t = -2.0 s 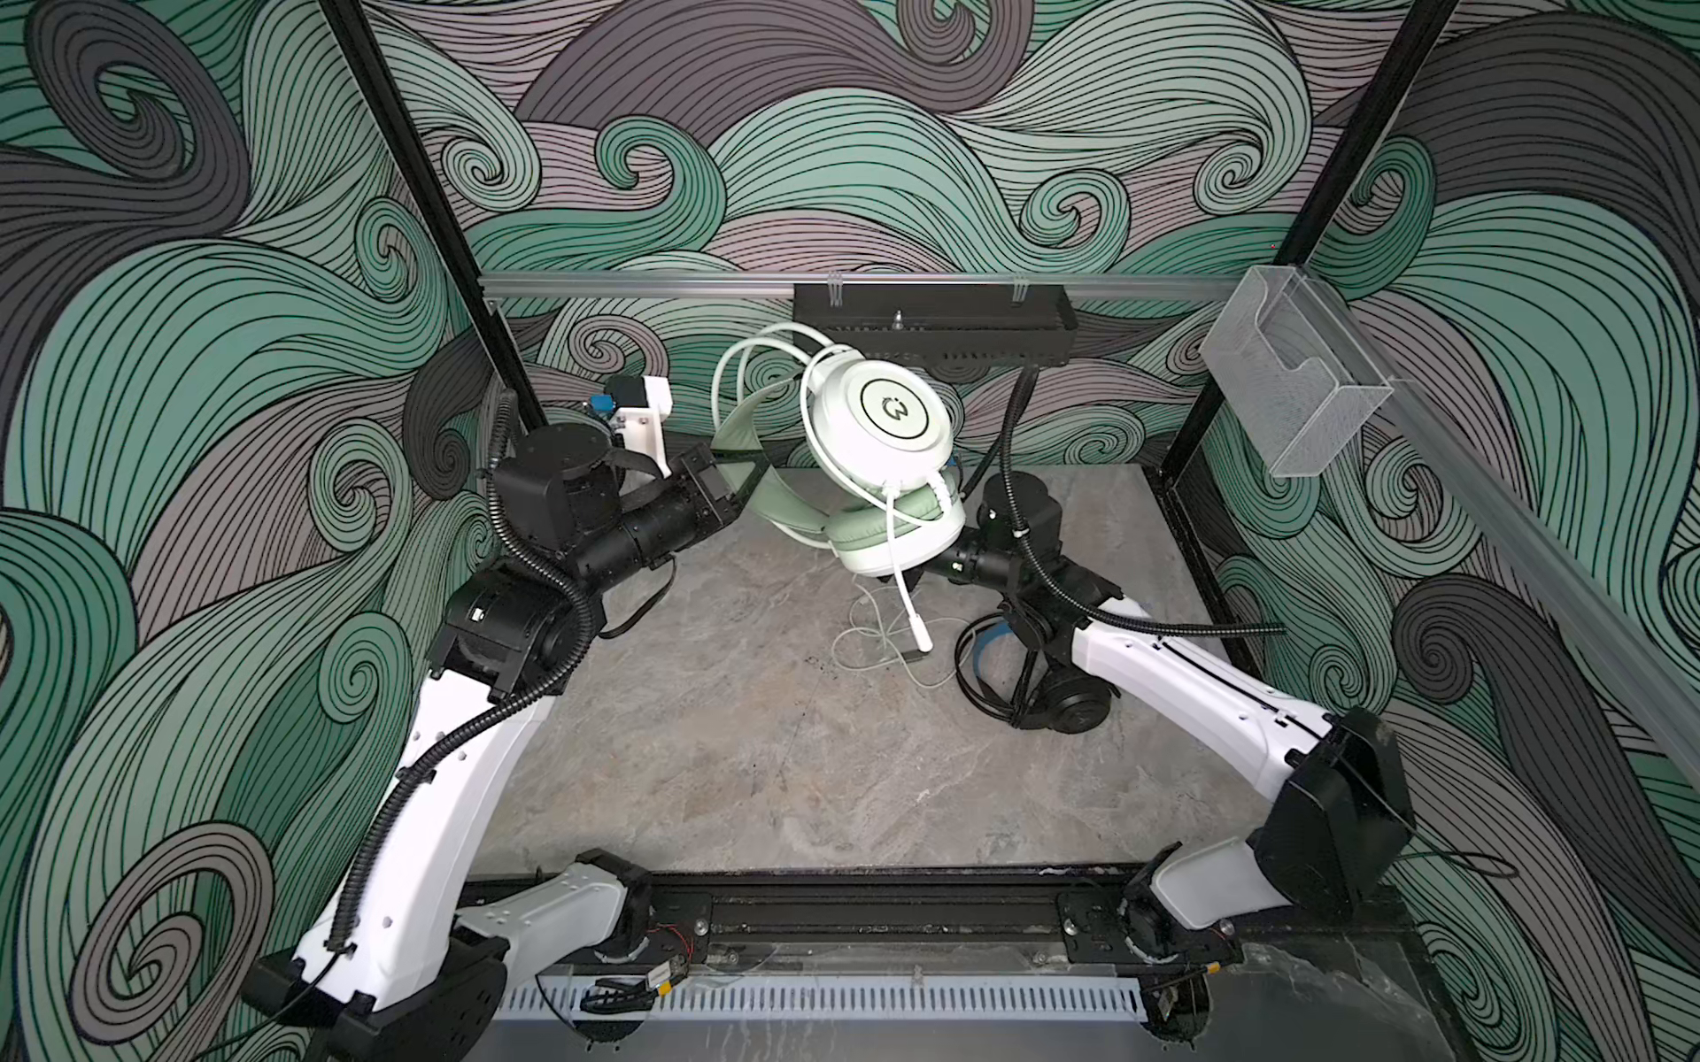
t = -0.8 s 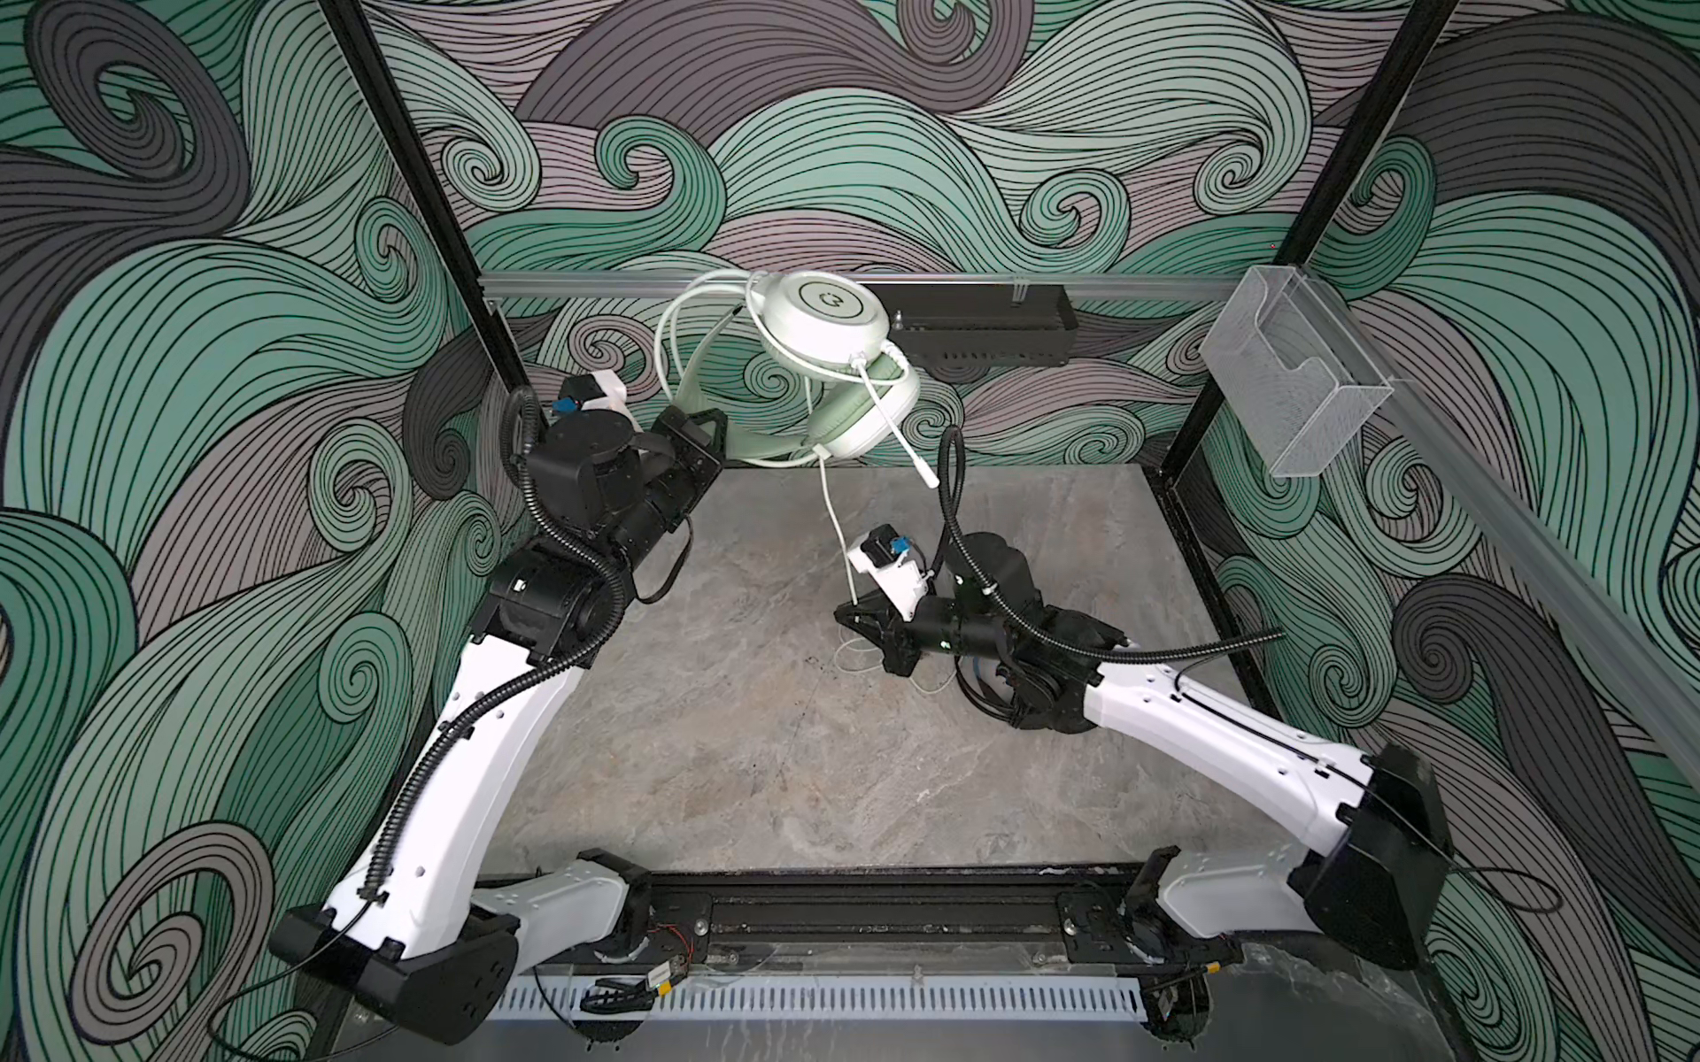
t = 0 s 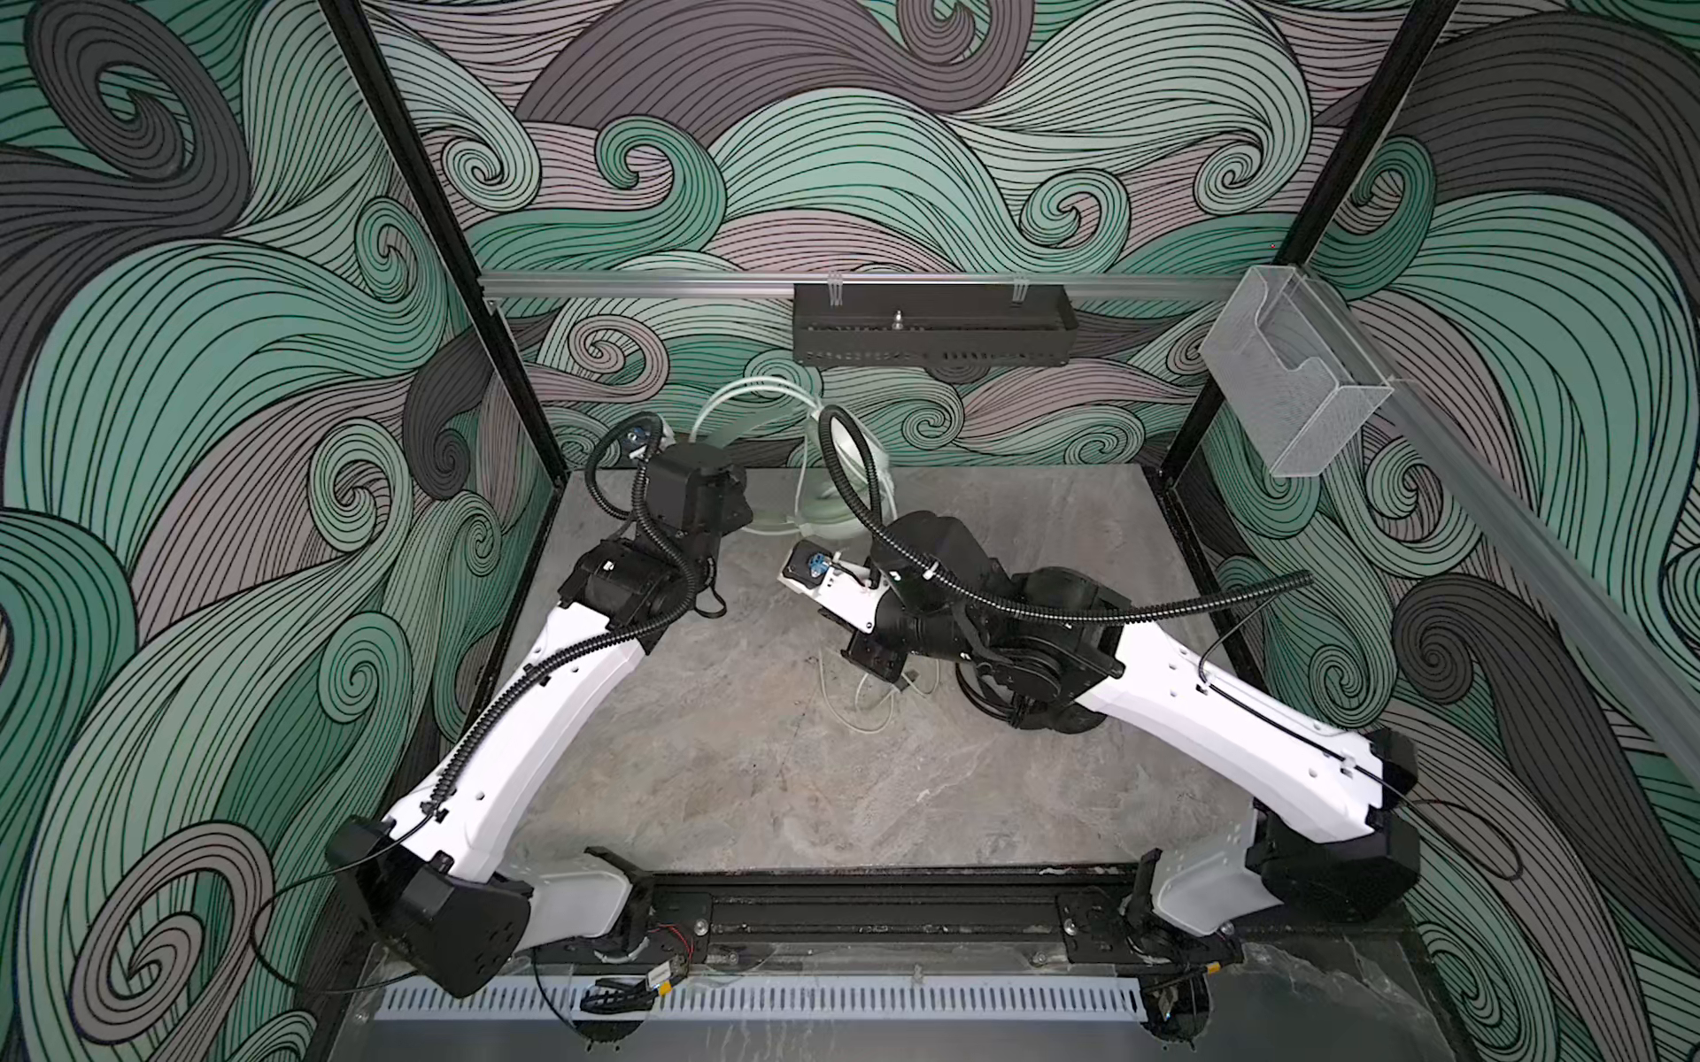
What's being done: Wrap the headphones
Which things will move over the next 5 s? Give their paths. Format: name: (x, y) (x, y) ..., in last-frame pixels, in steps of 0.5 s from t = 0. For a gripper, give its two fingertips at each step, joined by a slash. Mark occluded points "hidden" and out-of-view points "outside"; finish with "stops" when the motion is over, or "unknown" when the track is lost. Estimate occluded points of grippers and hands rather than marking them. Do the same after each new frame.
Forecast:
mint green headphones with cable: (800, 459) (781, 544) (797, 581) (806, 602) (813, 625) (819, 638) (835, 616) (850, 575) (858, 553) (858, 510) (850, 460)
robot's left gripper: (705, 482)/(707, 481) (678, 524)/(681, 524) (707, 534)/(710, 535) (718, 557)/(720, 559) (728, 566)/(731, 566) (731, 586)/(734, 587) (737, 554)/(740, 555) (743, 541)/(746, 541) (751, 533)/(754, 532) (752, 499)/(755, 499) (748, 468)/(750, 466)
robot's right gripper: (825, 611)/(826, 608) (846, 609)/(847, 606) (852, 577)/(853, 575) (852, 561)/(853, 558) (883, 553)/(885, 549) (945, 508)/(951, 500) (966, 590)/(1003, 544) (911, 649)/(941, 611) (891, 633)/(914, 611) (890, 628)/(900, 619) (877, 622)/(878, 621)

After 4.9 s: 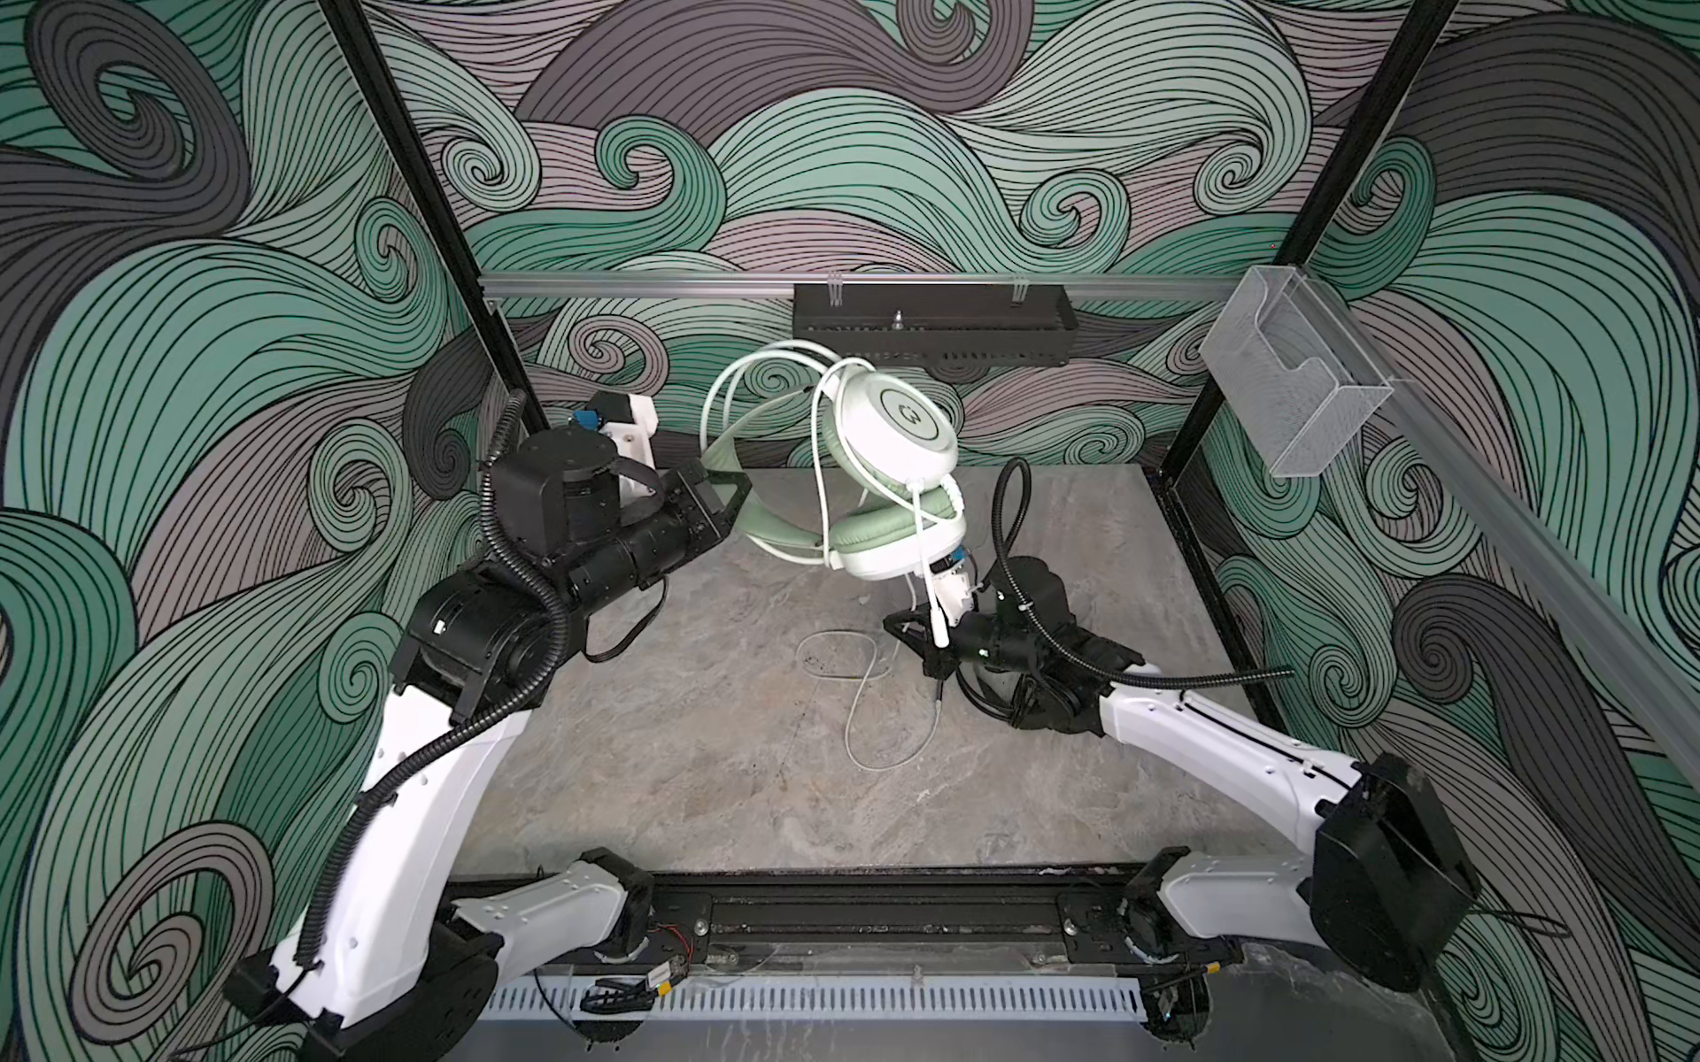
mint green headphones with cable: (850, 470) (850, 420) (858, 401) (870, 412) (853, 387) (823, 366) (813, 404) (817, 460) (824, 526) (825, 567) (829, 599)
robot's left gripper: (745, 483)/(748, 482) (763, 435)/(765, 433) (789, 449)/(790, 447) (806, 463)/(807, 461) (782, 420)/(783, 418) (741, 407)/(743, 405) (720, 441)/(722, 439) (719, 478)/(721, 477) (728, 498)/(731, 498) (740, 521)/(742, 522) (751, 541)/(754, 542)
robot's right gripper: (884, 625)/(885, 623) (853, 647)/(854, 645) (919, 575)/(921, 574) (903, 551)/(905, 550) (894, 587)/(896, 586) (887, 625)/(888, 623) (874, 649)/(875, 647) (862, 627)/(863, 624) (856, 617)/(857, 614) (837, 606)/(837, 603) (889, 568)/(889, 566)

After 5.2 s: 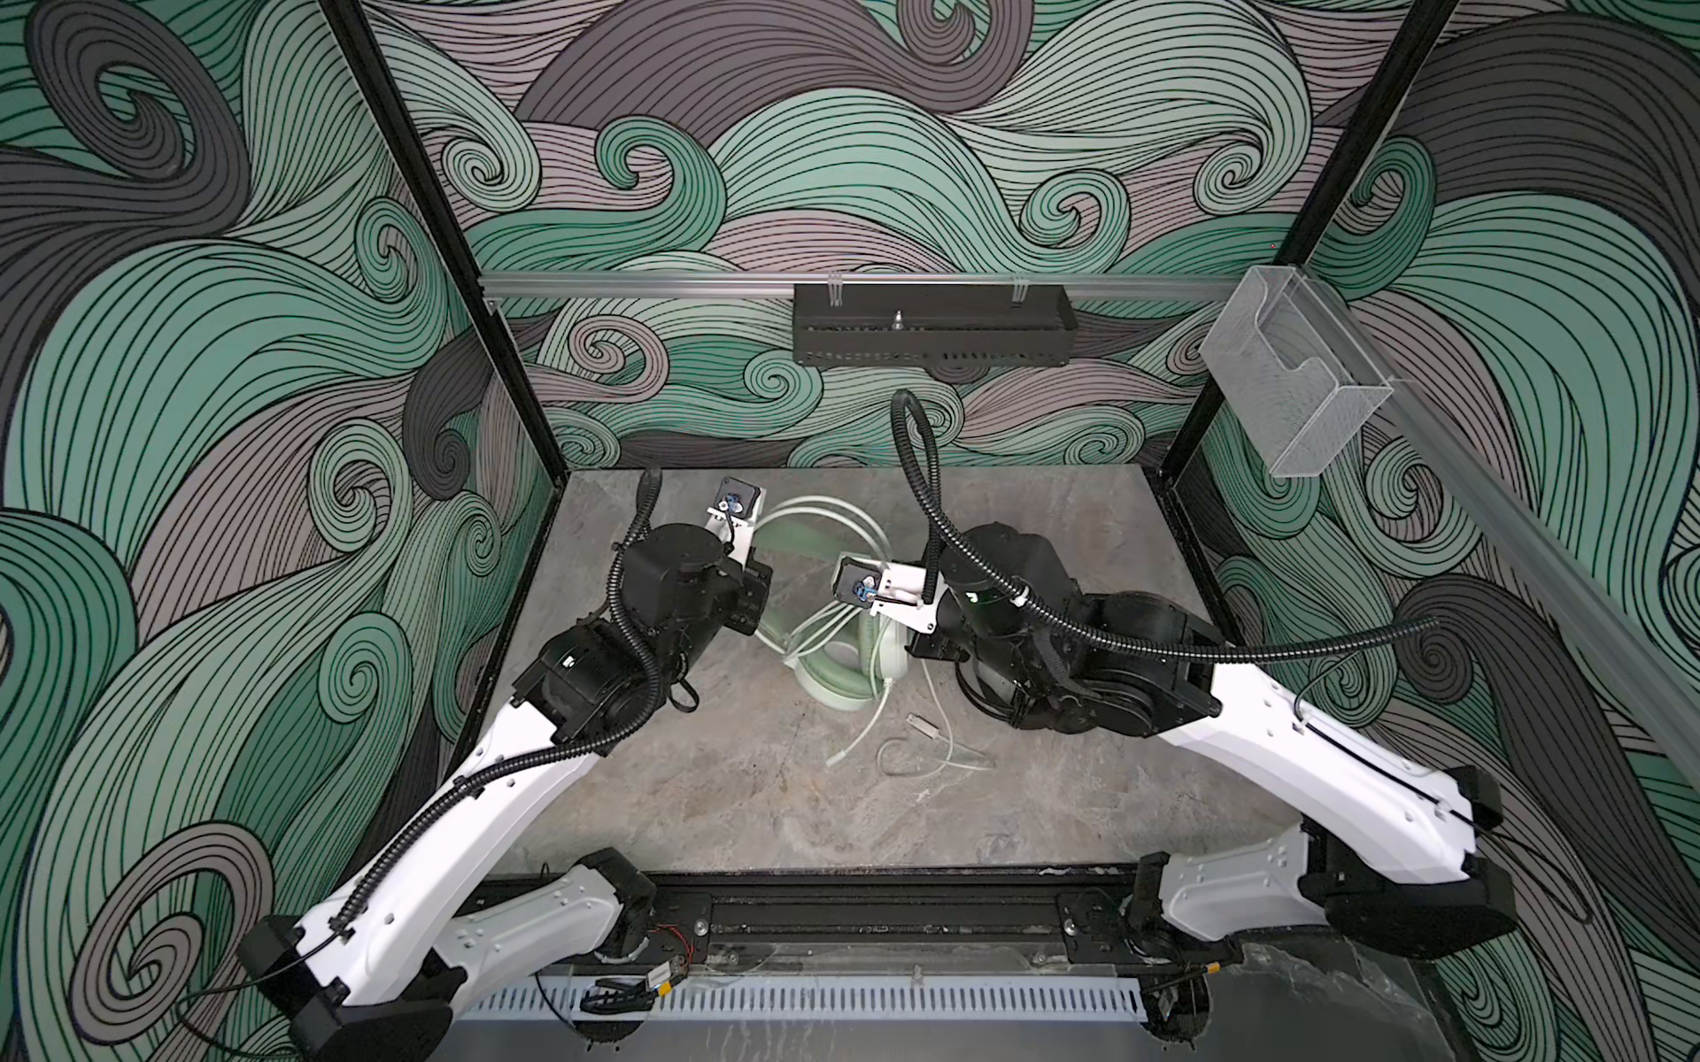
mint green headphones with cable: (831, 605) (838, 610) (846, 614) (853, 614) (868, 602) (890, 584) (892, 502) (887, 438) (874, 397) (857, 369) (851, 376)
robot's left gripper: (748, 545)/(751, 546) (753, 549)/(756, 550) (760, 550)/(763, 551) (767, 546)/(769, 547) (775, 529)/(777, 530) (791, 517)/(793, 518) (783, 463)/(785, 463) (775, 421)/(777, 421) (773, 410)/(774, 408) (755, 405)/(756, 403) (758, 419)/(760, 417)
robot's right gripper: (898, 565)/(899, 563) (919, 559)/(920, 556) (927, 565)/(929, 562) (928, 555)/(936, 542) (927, 537)/(942, 519) (901, 531)/(915, 517) (881, 534)/(888, 527) (876, 559)/(877, 558) (862, 570)/(863, 569) (852, 593)/(853, 592) (857, 607)/(858, 605)

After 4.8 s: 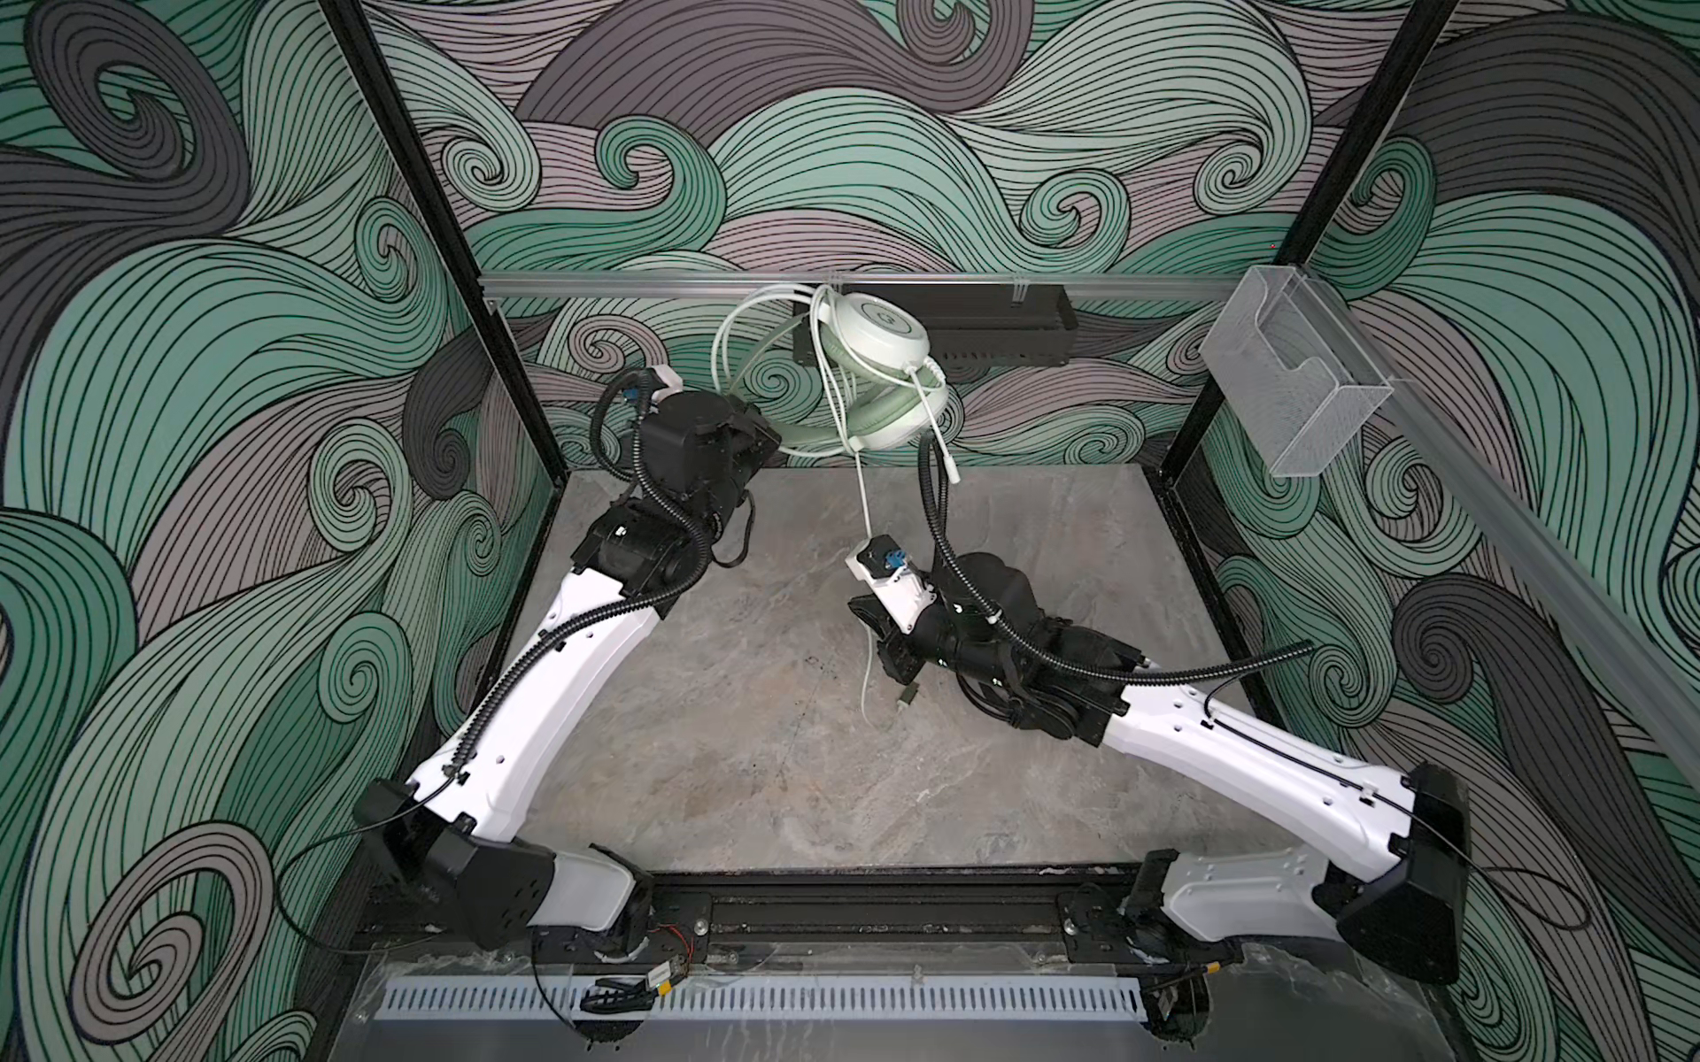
mint green headphones with cable: (845, 372) (861, 382) (853, 446) (866, 470) (864, 478) (857, 489) (838, 528) (818, 577) (826, 582) (849, 548) (861, 505)
robot's left gripper: (748, 409)/(749, 407) (760, 407)/(761, 405) (759, 437)/(762, 437) (765, 426)/(767, 426) (755, 424)/(757, 424) (760, 422)/(763, 423) (745, 463)/(747, 464) (730, 504)/(732, 505) (734, 520)/(737, 521) (726, 480)/(728, 480) (743, 464)/(745, 463)
robot's right gripper: (851, 608)/(852, 607) (856, 593)/(857, 592) (857, 585)/(858, 583) (881, 603)/(882, 601) (899, 574)/(899, 572) (915, 536)/(916, 534) (919, 498)/(923, 492) (963, 498)/(967, 492) (949, 509)/(958, 501) (907, 504)/(921, 491) (877, 536)/(890, 523)

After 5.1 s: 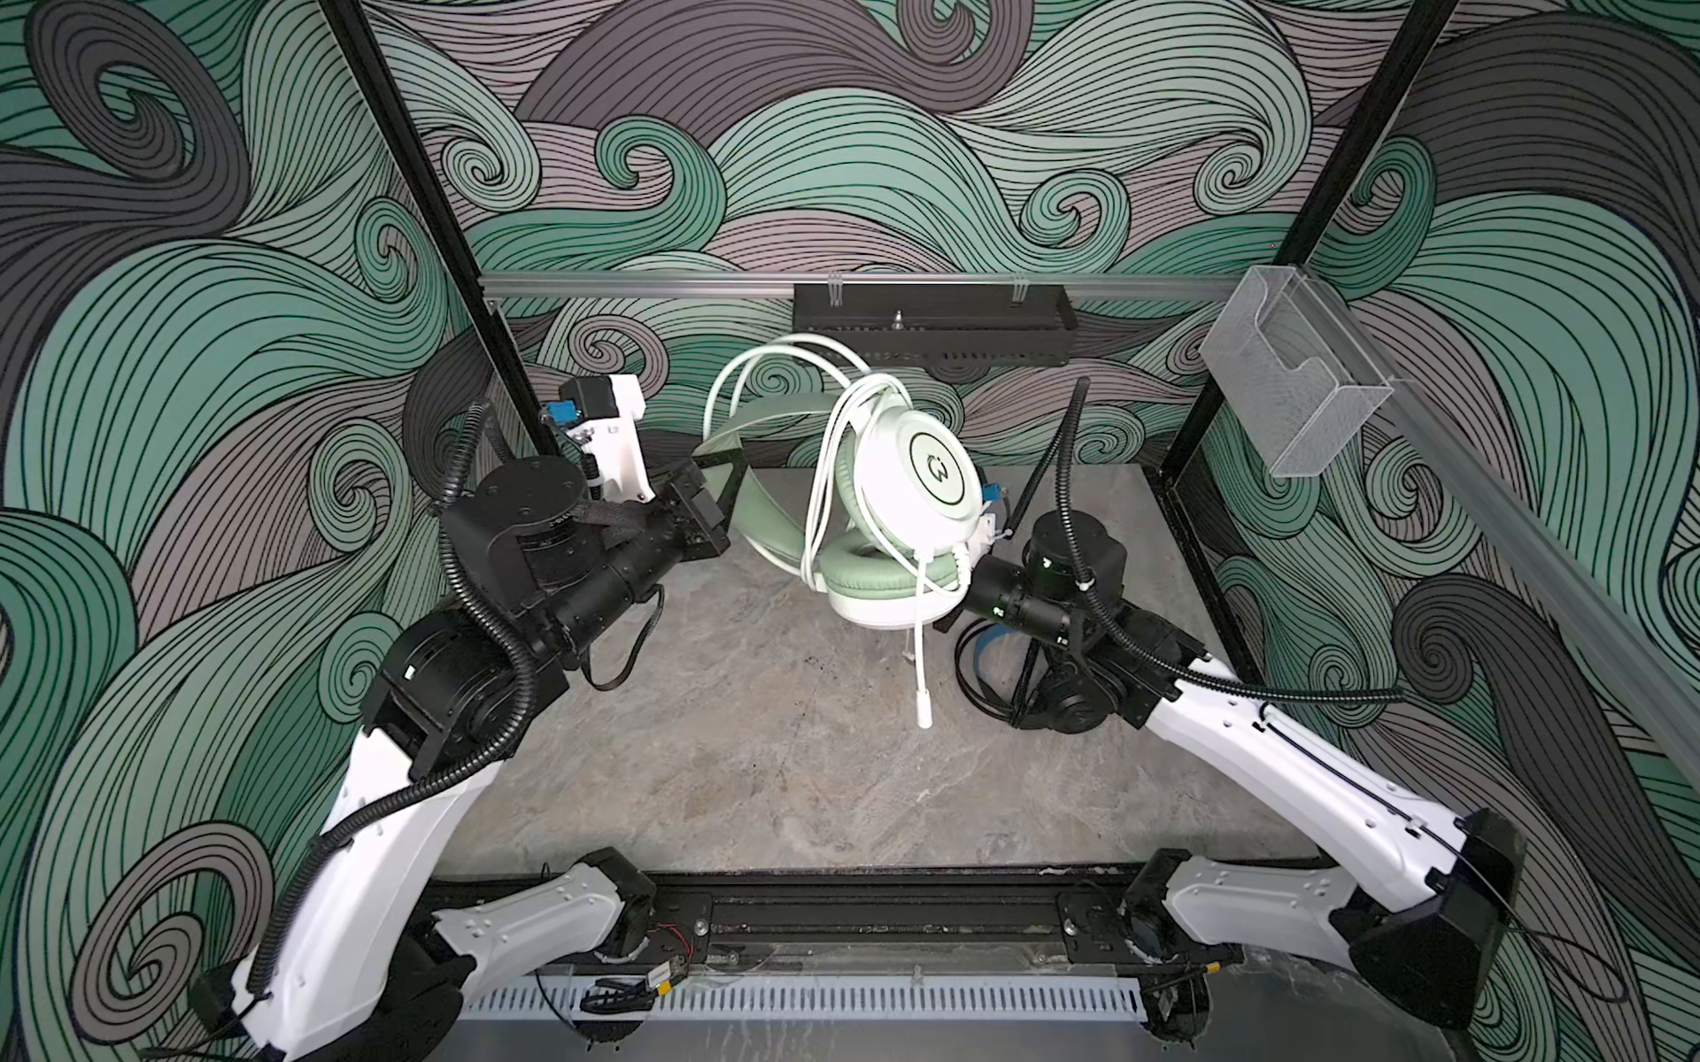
mint green headphones with cable: (863, 494) (861, 468) (851, 434) (837, 384) (829, 401) (833, 452) (826, 514) (837, 581) (845, 635) (849, 654) (846, 662)
robot's left gripper: (742, 457)/(744, 456) (749, 443)/(751, 442) (732, 439)/(734, 438) (729, 408)/(730, 407) (722, 420)/(724, 418) (746, 460)/(749, 459) (729, 474)/(732, 474) (765, 517)/(768, 518) (774, 570)/(776, 571) (776, 589)/(779, 590) (775, 602)/(777, 603)
robot's right gripper: (875, 551)/(886, 540) (859, 577)/(866, 569) (862, 607)/(863, 606) (841, 628)/(843, 626) (829, 634)/(830, 632) (811, 597)/(812, 595) (842, 586)/(843, 583) (869, 566)/(869, 564) (904, 597)/(904, 594) (909, 612)/(910, 607) (928, 611)/(931, 601)

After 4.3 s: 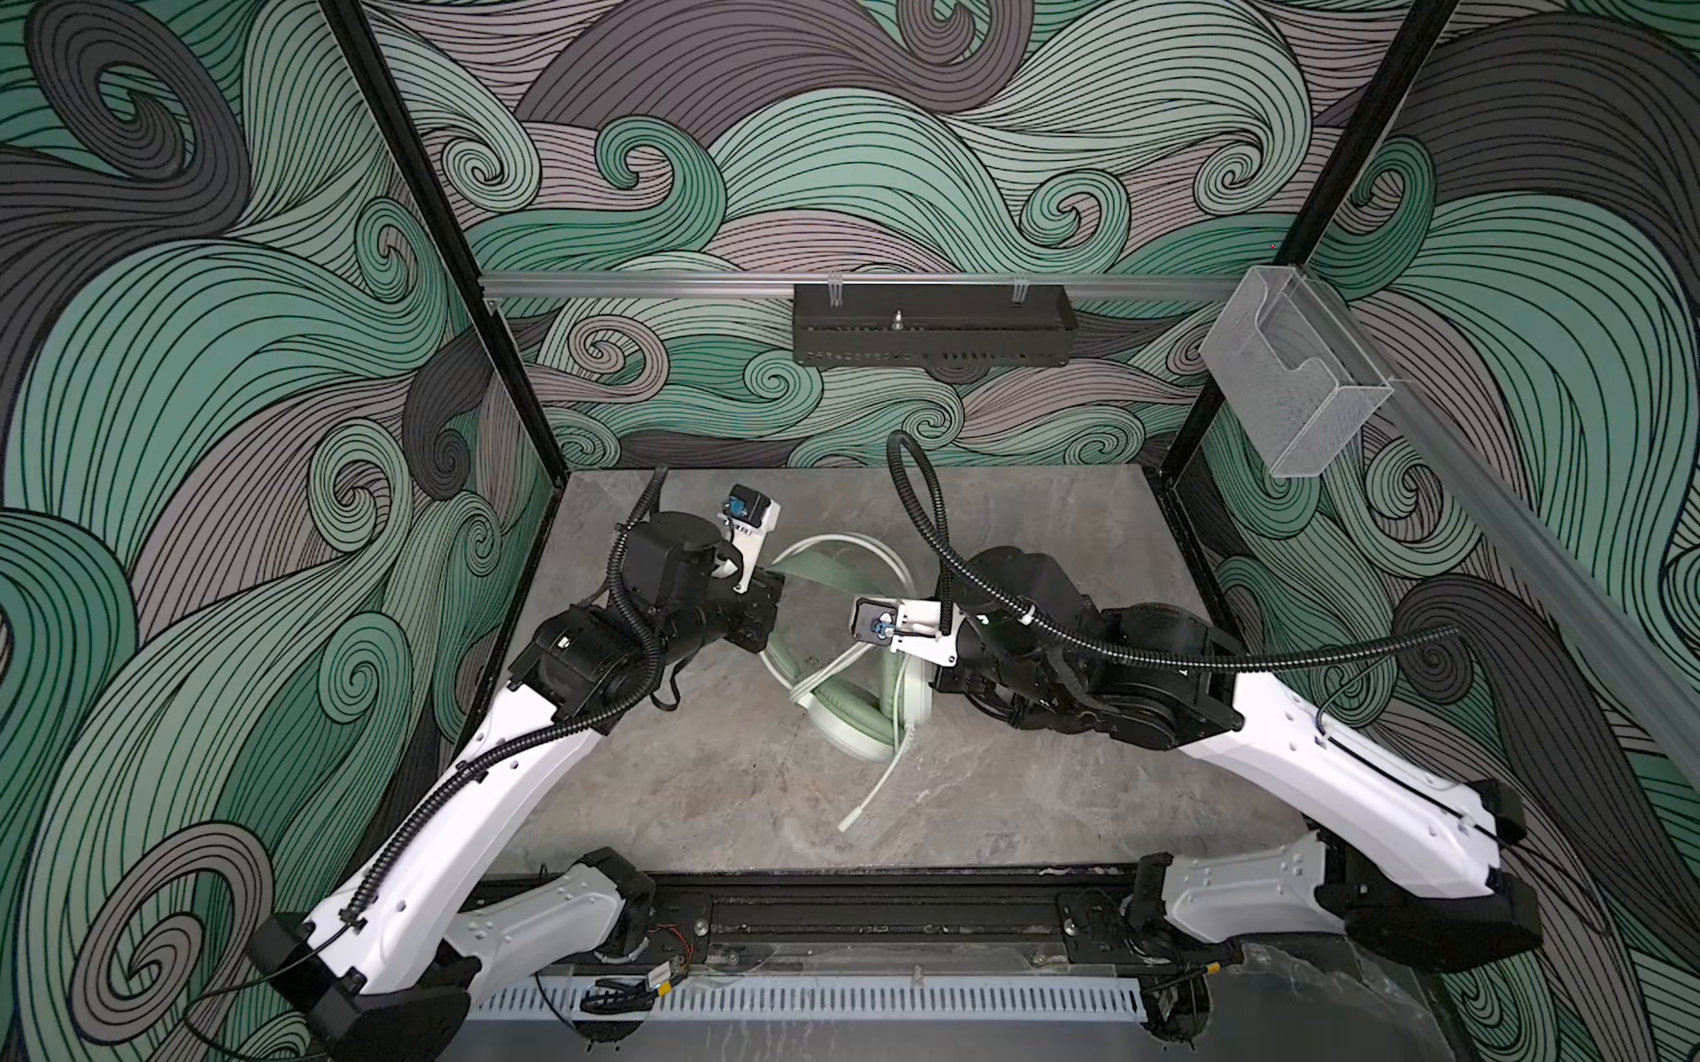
mint green headphones with cable: (850, 650) (847, 658) (844, 666) (842, 663) (842, 619) (847, 600) (861, 621) (855, 650) stops
robot's left gripper: (779, 581)/(781, 582) (776, 597)/(778, 598) (773, 601)/(775, 602) (765, 599)/(768, 599) (740, 578)/(743, 577) (778, 581)/(779, 581) (787, 616)/(789, 616) (782, 652)/(784, 651) (763, 659)/(793, 649) (722, 632)/(783, 621) (602, 612)/(669, 594)
robot's right gripper: (913, 606)/(914, 603) (922, 609)/(924, 601) (941, 621)/(944, 611) (947, 626)/(959, 605) (981, 610)/(1015, 579) (982, 609)/(1024, 576) (961, 626)/(1017, 589) (969, 612)/(1028, 581) (985, 602)/(1047, 573) (1038, 569)/(1113, 564) (1086, 592)/(1153, 605)

